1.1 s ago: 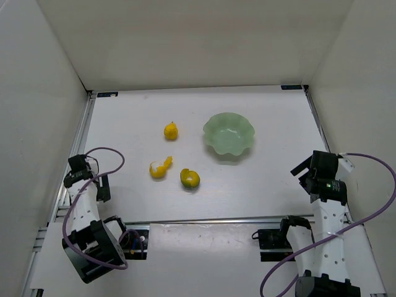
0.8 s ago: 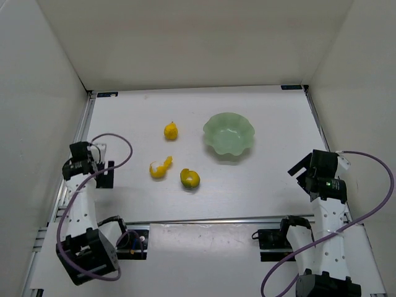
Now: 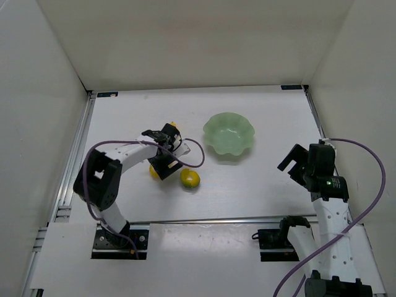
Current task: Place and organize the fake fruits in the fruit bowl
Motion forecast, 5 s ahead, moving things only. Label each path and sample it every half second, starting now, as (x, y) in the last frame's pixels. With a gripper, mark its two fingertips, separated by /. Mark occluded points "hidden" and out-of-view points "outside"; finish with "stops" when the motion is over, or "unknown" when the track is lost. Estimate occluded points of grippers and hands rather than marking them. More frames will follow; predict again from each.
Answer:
partly peeled yellow lemon: (160, 169) (157, 165) hidden (229, 140) (222, 138) stops
green-yellow citrus fruit: (190, 178) (190, 178) (190, 178) (190, 178) (190, 178) (190, 179) (216, 154) (238, 134) stops
robot's left gripper: (152, 163)/(162, 178) (154, 156)/(163, 168) (211, 108)/(220, 121) (210, 109)/(222, 125) (125, 115)/(145, 123) (112, 139)/(132, 146) (115, 140)/(135, 147) (142, 126)/(160, 134) (163, 129)/(178, 137) (174, 121)/(184, 128) (217, 110)/(229, 123)
robot's right gripper: (281, 165)/(300, 178) (281, 161)/(301, 175) (275, 163)/(295, 175) (232, 174)/(252, 169) (188, 178)/(204, 167) (187, 183)/(193, 179) (216, 132)/(228, 131) (228, 128)/(249, 130) (240, 122)/(263, 125) (272, 113)/(296, 122) (277, 122)/(301, 131)

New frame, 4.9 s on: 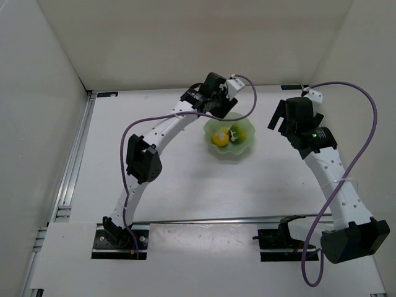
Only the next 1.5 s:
robot's left gripper: (216, 106)/(225, 115) (211, 91)/(226, 106) (100, 135)/(121, 138) (87, 160)/(110, 157)
robot's right gripper: (277, 122)/(300, 131) (278, 120)/(302, 130) (293, 143)/(315, 158) (296, 151)/(317, 167)

